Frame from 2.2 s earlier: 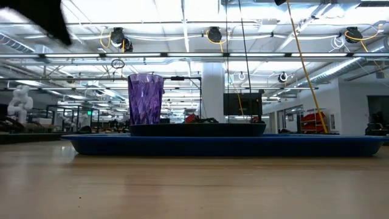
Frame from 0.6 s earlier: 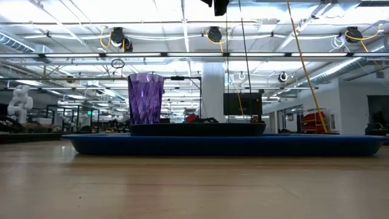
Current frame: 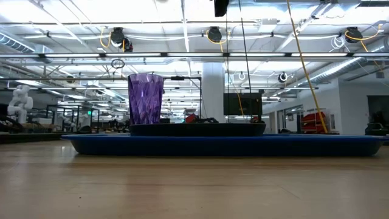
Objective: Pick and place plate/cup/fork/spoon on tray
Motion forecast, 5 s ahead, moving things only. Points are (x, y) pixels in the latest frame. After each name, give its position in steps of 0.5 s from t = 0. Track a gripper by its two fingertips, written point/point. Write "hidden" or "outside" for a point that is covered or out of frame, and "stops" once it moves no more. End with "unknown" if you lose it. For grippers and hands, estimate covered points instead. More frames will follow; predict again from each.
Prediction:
fork with orange handle: hidden (198, 3) (226, 1) (220, 2) (206, 4) hidden hidden hidden (200, 15) (199, 18) (197, 20)
robot's left gripper: outside outside outside (200, 16)/outside (212, 16)/(219, 2) (212, 14)/(212, 13) (192, 18)/(193, 18) (207, 49)/(207, 48) (207, 52)/(208, 52) (206, 56)/(206, 56) (200, 58)/(201, 58)
robot's right gripper: outside outside outside outside outside outside outside outside outside/(212, 3) (201, 4)/(205, 8) (202, 6)/(205, 8)

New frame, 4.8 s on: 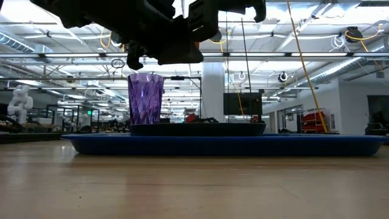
fork with orange handle: (197, 20) (198, 21) (215, 32) (236, 52) (263, 82) (278, 107) (277, 124) hidden hidden hidden (288, 130)
robot's left gripper: (201, 58)/(202, 58) (201, 59)/(203, 58) (189, 38)/(203, 31) outside outside outside stops
robot's right gripper: (201, 4)/(205, 8) (203, 6)/(204, 7) (207, 10)/(207, 10) (233, 41)/(234, 41) (256, 69)/(256, 69) (265, 101)/(265, 101) (267, 123)/(267, 123) (264, 142)/(264, 142) (264, 142)/(269, 144) (267, 143)/(274, 145) (269, 135)/(270, 135)

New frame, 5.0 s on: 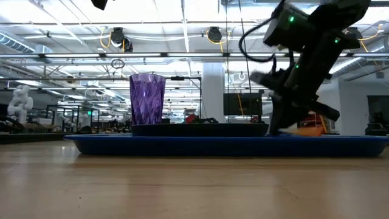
fork with orange handle: (288, 130) (275, 117) (277, 125) hidden hidden hidden hidden hidden hidden hidden hidden
blue tray: (229, 145) (229, 145) (230, 145) (235, 145) (235, 145) (235, 145) (238, 146) (241, 146) stops
black plate: (201, 131) (201, 131) (201, 131) (205, 131) (205, 131) (205, 131) (206, 131) (208, 131) stops
robot's left gripper: outside outside outside outside outside outside (172, 1)/outside (171, 4)/outside (169, 3)/outside outside outside
robot's right gripper: (269, 135)/(270, 135) (260, 114)/(260, 115) (262, 124)/(264, 125) (262, 124)/(269, 130) (262, 102)/(268, 109) (288, 123)/(292, 126) (277, 137)/(278, 137) (279, 145)/(279, 145) (277, 137)/(278, 137) (292, 136)/(293, 137) (295, 146)/(295, 146)

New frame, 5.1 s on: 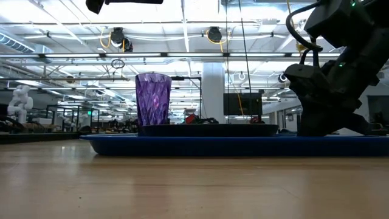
robot's right gripper: (295, 146)/(296, 146) (295, 146)/(295, 146) (286, 131)/(287, 132) (317, 82)/(317, 82) outside outside outside outside outside outside outside

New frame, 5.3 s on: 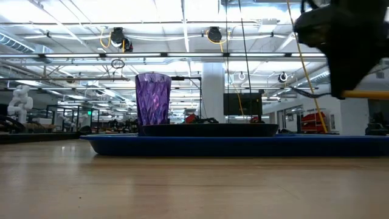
spoon with yellow handle: (353, 94) (311, 93) (305, 114) (310, 133) (310, 136) (305, 142) stops
robot's right gripper: (332, 96)/(335, 96) (295, 93)/(297, 94) (287, 111)/(289, 112) (296, 133)/(298, 133) (295, 135)/(298, 136) (291, 142)/(293, 142) (280, 138)/(288, 140) (283, 120)/(289, 122) (279, 136)/(286, 137) (283, 142)/(290, 143) (273, 112)/(279, 115)

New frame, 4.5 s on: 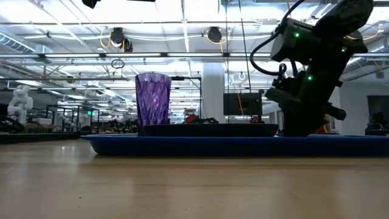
robot's left gripper: outside outside outside (116, 22)/(117, 19) (105, 40)/(105, 40) (94, 48)/(93, 47) (82, 36)/(81, 36) (82, 31)/(82, 31) (83, 37)/(82, 37) stops
robot's right gripper: (283, 142)/(290, 143) (273, 112)/(279, 115) (266, 34)/(265, 40) (267, 36)/(267, 36) (281, 47)/(281, 47) (292, 50)/(292, 50) (300, 50)/(300, 50) (304, 46)/(304, 46) (306, 45)/(306, 45) (306, 55)/(306, 55) (302, 59)/(302, 59)

